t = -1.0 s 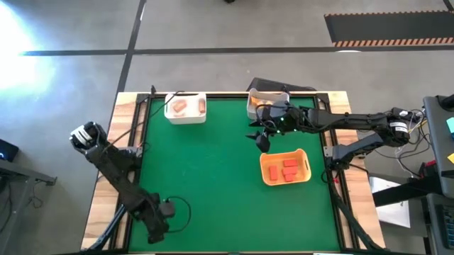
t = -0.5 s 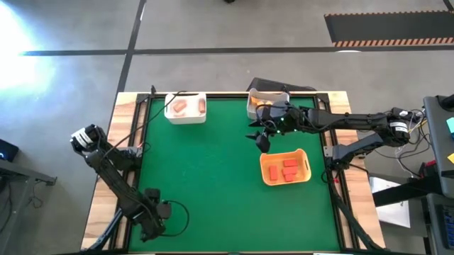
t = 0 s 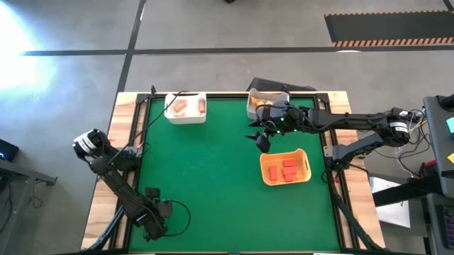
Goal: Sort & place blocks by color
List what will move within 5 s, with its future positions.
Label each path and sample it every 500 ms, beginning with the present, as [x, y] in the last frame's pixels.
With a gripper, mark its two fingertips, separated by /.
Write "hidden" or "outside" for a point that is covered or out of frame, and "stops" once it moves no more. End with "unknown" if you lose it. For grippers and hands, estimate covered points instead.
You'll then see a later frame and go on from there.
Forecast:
yellow block: hidden hidden [211, 162] [223, 159] [231, 156] [231, 154] hidden hidden hidden hidden hidden
robot's left gripper: [156, 211]/[156, 219] [179, 191]/[180, 197] [218, 155]/[219, 162] [231, 155]/[231, 161] [233, 155]/[234, 162] [232, 148]/[234, 161] [228, 147]/[232, 159] [228, 147]/[232, 159] [228, 145]/[232, 157] [228, 144]/[232, 156] [210, 147]/[212, 156]
robot's right gripper: [246, 135]/[249, 126] [244, 144]/[245, 133] [243, 155]/[243, 143] [237, 160]/[235, 147] [230, 160]/[229, 148] [230, 158]/[229, 152] [249, 126]/[251, 121] [264, 102]/[268, 98] [268, 98]/[273, 94] [266, 104]/[273, 97] [249, 127]/[252, 119]

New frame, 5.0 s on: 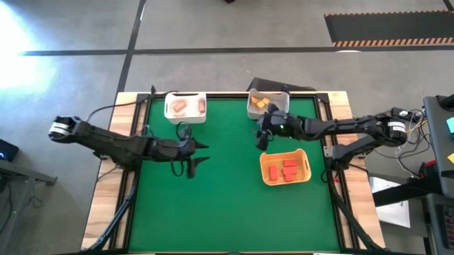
robot's left gripper: [210, 147]/[212, 156] [192, 155]/[192, 156] [187, 152]/[187, 152] [187, 153]/[187, 153] [187, 151]/[187, 151] [187, 150]/[187, 150] [187, 148]/[187, 148] [188, 150]/[188, 150] [189, 152]/[189, 152] [189, 154]/[189, 154] [188, 157]/[188, 157]
robot's right gripper: [249, 127]/[252, 119] [253, 137]/[255, 128] [270, 136]/[272, 126] [284, 134]/[286, 124] [292, 139]/[293, 129] [292, 142]/[292, 132] [284, 149]/[284, 141] stops

